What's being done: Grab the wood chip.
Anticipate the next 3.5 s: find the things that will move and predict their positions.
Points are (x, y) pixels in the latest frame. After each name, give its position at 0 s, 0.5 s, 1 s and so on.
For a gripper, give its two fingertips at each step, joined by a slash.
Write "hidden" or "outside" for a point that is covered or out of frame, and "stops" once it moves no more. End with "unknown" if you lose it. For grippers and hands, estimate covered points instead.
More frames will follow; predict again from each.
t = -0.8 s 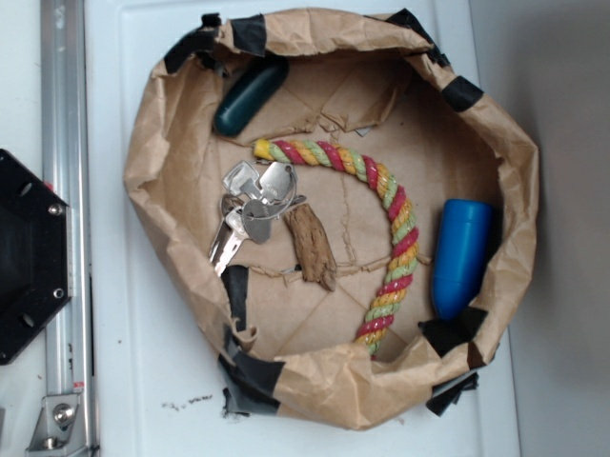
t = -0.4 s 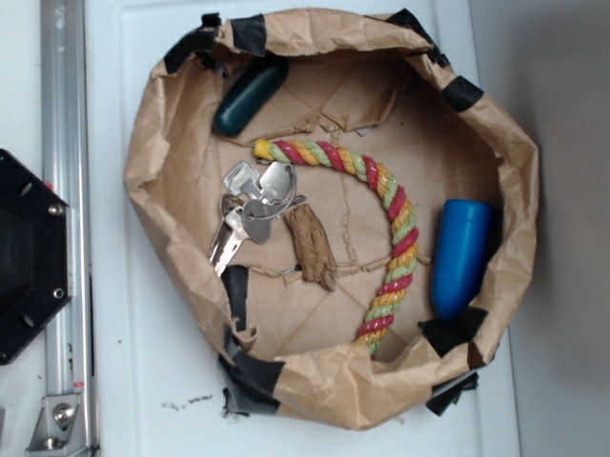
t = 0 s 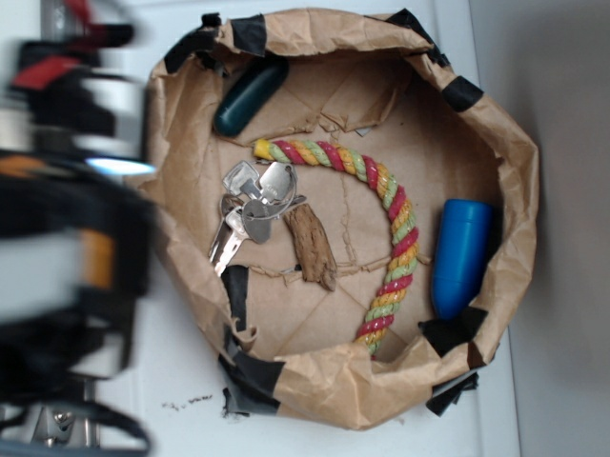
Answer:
black robot gripper: (100, 367)/(119, 129) (235, 287)/(326, 152) (277, 222)/(373, 154) (278, 244)/(369, 177) (299, 256)/(367, 207) (300, 250)/(350, 215) (284, 242)/(322, 211) (272, 236)/(300, 208)

